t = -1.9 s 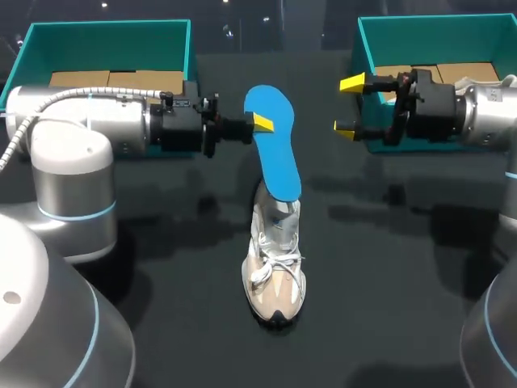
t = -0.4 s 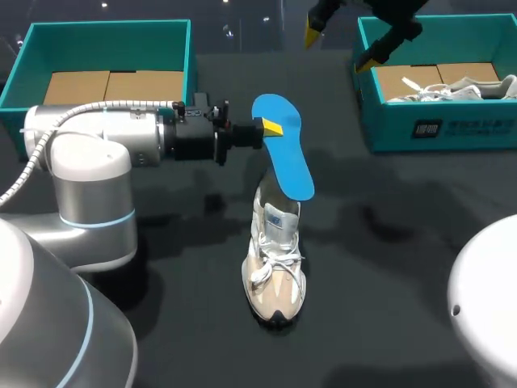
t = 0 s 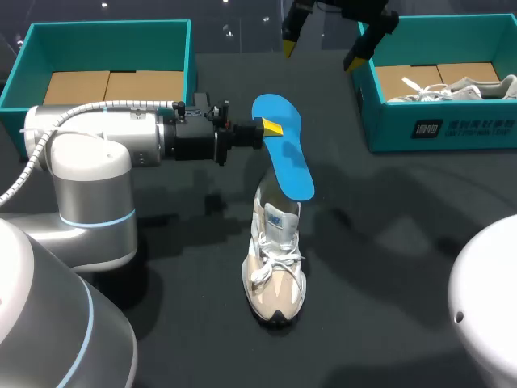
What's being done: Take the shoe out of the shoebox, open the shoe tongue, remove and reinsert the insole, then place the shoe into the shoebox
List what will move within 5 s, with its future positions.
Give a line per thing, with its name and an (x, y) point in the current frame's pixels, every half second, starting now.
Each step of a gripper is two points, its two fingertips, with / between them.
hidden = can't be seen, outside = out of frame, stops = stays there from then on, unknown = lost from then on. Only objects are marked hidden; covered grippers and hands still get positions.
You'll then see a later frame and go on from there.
blue and black insole: (283, 145) (283, 145) (283, 145) (283, 145) (283, 145) (283, 145) (283, 145) (283, 145) (279, 127) (273, 96) (269, 78)
robot's left gripper: (281, 134)/(281, 132) (281, 134)/(281, 132) (281, 134)/(281, 132) (281, 134)/(281, 132) (281, 134)/(281, 132) (281, 134)/(281, 132) (281, 134)/(281, 132) (281, 134)/(281, 132) (278, 119)/(279, 117) (272, 99)/(272, 99) (268, 91)/(268, 92)
robot's right gripper: (287, 56)/(339, 69) (272, 65)/(328, 71) (263, 69)/(320, 69) (281, 58)/(337, 65) (311, 58)/(363, 77) (330, 68)/(371, 98) (335, 80)/(362, 117) (335, 92)/(348, 133) (334, 102)/(339, 144) (333, 103)/(335, 144) (333, 98)/(332, 137)

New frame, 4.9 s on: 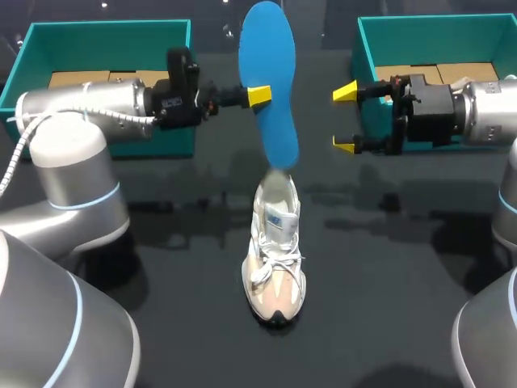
blue and black insole: (271, 79) (263, 75) (266, 82) (268, 96) (268, 105) (269, 110) (269, 111) (274, 110) (279, 112) (283, 113) (285, 114)
robot's left gripper: (270, 92)/(270, 93) (263, 92)/(263, 94) (266, 99)/(266, 101) (265, 104)/(265, 107) (264, 105)/(264, 108) (266, 110)/(265, 112) (267, 106)/(266, 109) (272, 103)/(272, 105) (278, 106)/(277, 108) (281, 108)/(281, 110) (283, 110)/(283, 111)
robot's right gripper: (332, 99)/(332, 139) (333, 98)/(332, 137) (332, 98)/(332, 137) (332, 98)/(332, 137) (332, 98)/(332, 137) (332, 97)/(332, 136) (327, 100)/(329, 139) (309, 107)/(311, 141) (292, 113)/(293, 135) (281, 120)/(282, 131) (278, 125)/(278, 127)

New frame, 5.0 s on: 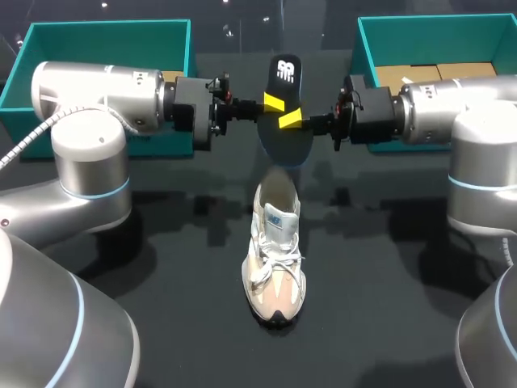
blue and black insole: (285, 114) (288, 114) (298, 114) (307, 113) (315, 124) (308, 127) (302, 130) (299, 129) (292, 126) (284, 125) (282, 126)
robot's left gripper: (283, 110)/(283, 111) (271, 109)/(266, 128) (242, 102)/(230, 144) (237, 113)/(221, 159) (230, 122)/(211, 167) (226, 152)/(213, 192) (229, 154)/(218, 191) (236, 171)/(224, 208) (240, 174)/(230, 210) (241, 180)/(231, 216) (244, 181)/(234, 216)
robot's right gripper: (278, 125)/(278, 127) (283, 125)/(283, 127) (290, 125)/(290, 126) (303, 125)/(304, 126) (309, 131)/(309, 132) (298, 143)/(298, 143) (293, 146)/(293, 146) (291, 146)/(291, 147) (280, 146)/(280, 146) (277, 146)/(277, 146) (276, 150)/(276, 150)

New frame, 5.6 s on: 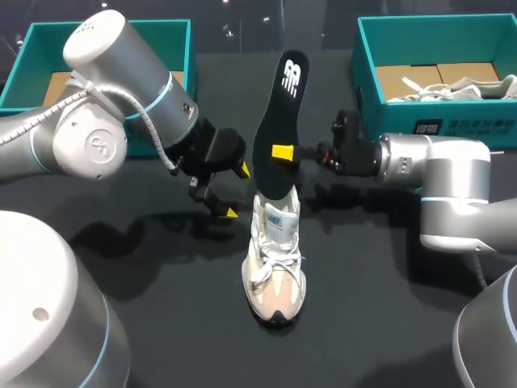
blue and black insole: (279, 128) (280, 134) (280, 141) (280, 151) (279, 163) (277, 173) (277, 172) (275, 169) (276, 168) (279, 175) (278, 190)
robot's right gripper: (272, 152)/(272, 151) (274, 156)/(274, 156) (273, 165)/(273, 164) (274, 176)/(273, 175) (273, 190)/(273, 189) (271, 203)/(271, 202) (268, 204)/(268, 203) (265, 200)/(265, 196) (266, 187)/(266, 183) (269, 180)/(269, 180) (269, 204)/(269, 204)

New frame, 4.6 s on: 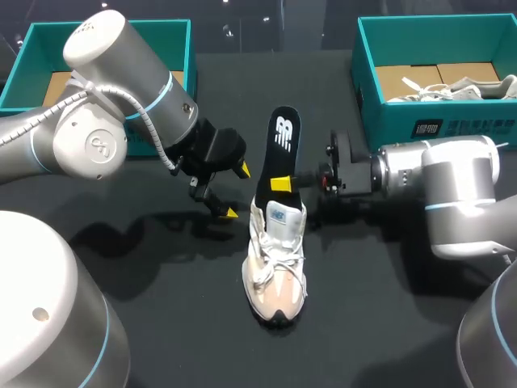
blue and black insole: (279, 176) (278, 194) (279, 193) (279, 194) (281, 209) (280, 215) (280, 219) (280, 229) (280, 232) (280, 236) (280, 241)
robot's right gripper: (270, 185)/(270, 184) (268, 204)/(268, 204) (265, 193)/(266, 190) (267, 180)/(267, 179) (270, 202)/(270, 202) (267, 197)/(268, 194) (273, 181)/(273, 180) (271, 198)/(271, 197) (270, 189)/(271, 186) (274, 190)/(274, 190) (270, 196)/(272, 193)

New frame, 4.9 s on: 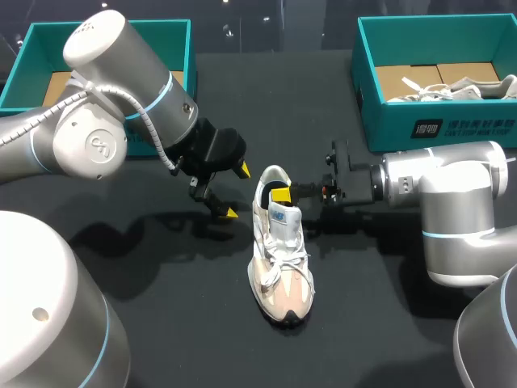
robot's left gripper: (244, 181)/(234, 216) (244, 181)/(234, 216) (244, 181)/(234, 216) (240, 175)/(229, 211) (218, 169)/(200, 204) (183, 152)/(161, 186) (155, 127)/(130, 160) (145, 109)/(115, 139) stops
robot's right gripper: (272, 196)/(272, 195) (273, 181)/(273, 180) (271, 188)/(271, 188) (280, 184)/(282, 181) (310, 181)/(313, 180) (339, 168)/(344, 170) (347, 156)/(355, 159) (329, 151)/(330, 151) (328, 153)/(328, 153) (303, 156)/(303, 156) (292, 169)/(292, 169)

